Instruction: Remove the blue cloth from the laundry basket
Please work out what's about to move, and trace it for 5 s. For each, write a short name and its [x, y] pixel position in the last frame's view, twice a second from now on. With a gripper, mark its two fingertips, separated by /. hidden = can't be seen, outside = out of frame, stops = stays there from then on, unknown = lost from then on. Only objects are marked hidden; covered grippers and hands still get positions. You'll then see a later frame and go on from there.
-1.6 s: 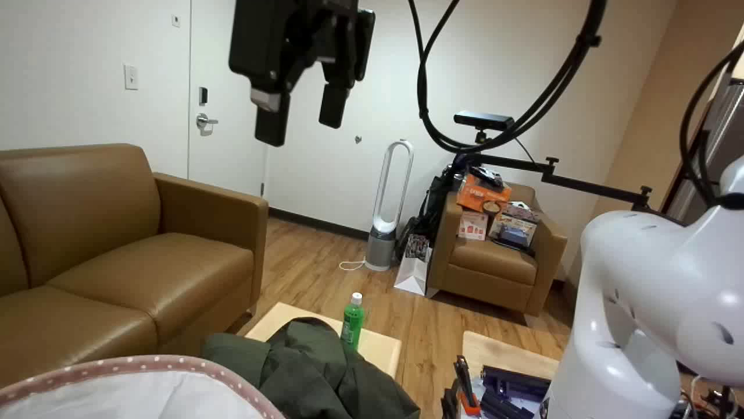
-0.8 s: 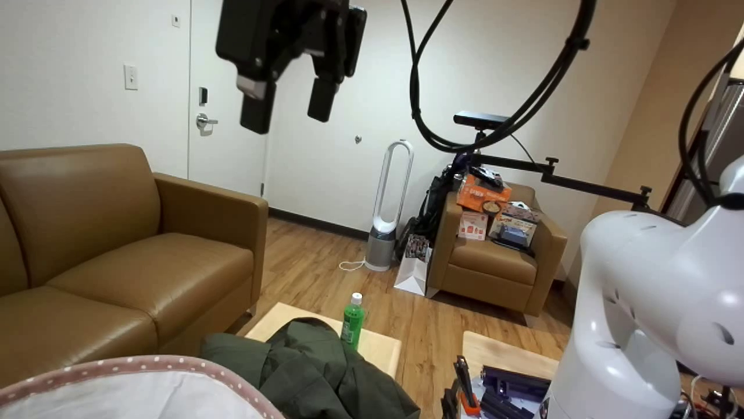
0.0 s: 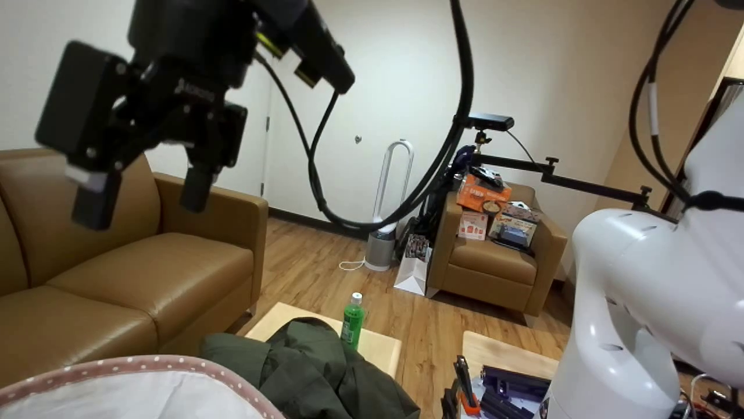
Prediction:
gripper: [190, 210]/[98, 226] [152, 319]/[49, 375] [147, 330]/[41, 392] outside outside outside outside outside outside outside outside

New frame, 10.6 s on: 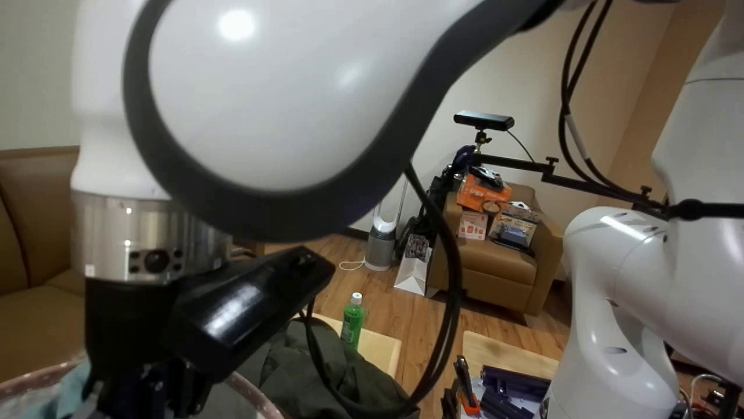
light blue cloth: [72, 403] [127, 353] [202, 274] [271, 238] [277, 195] [310, 114] [302, 159] [294, 204] [289, 276] [301, 311] [312, 339]
gripper: outside [172, 345]/[157, 353] [260, 218]/[249, 218] [319, 183]/[310, 180] [320, 119]/[311, 114] [356, 38]/[349, 30] [328, 123]/[321, 119] [319, 143]/[312, 139] [302, 228]/[295, 226] [303, 246]/[296, 244] [320, 302]/[314, 302]

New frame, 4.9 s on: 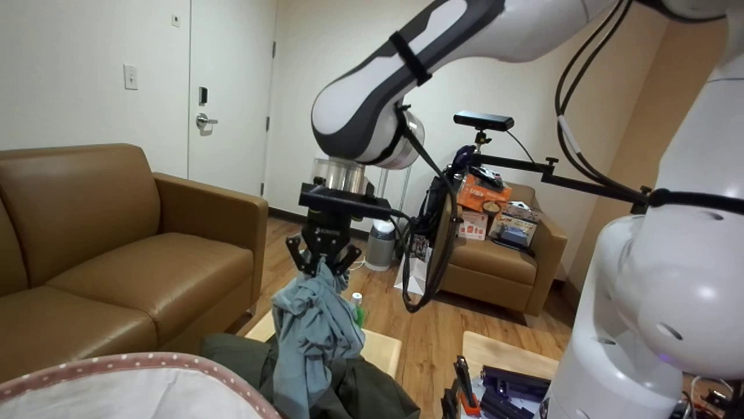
light blue cloth: [313, 336] [306, 354] [306, 358] [305, 369] [296, 375] [293, 369] [290, 360] stops
gripper: [320, 296]/[313, 295] [311, 321]/[305, 320] [313, 328]/[307, 328] [312, 343]/[307, 343] [291, 364]/[277, 363] [310, 368]/[273, 362] [331, 324]/[286, 317] [339, 298]/[290, 296] [337, 296]/[284, 295] [346, 302]/[292, 315] [364, 296]/[322, 323]

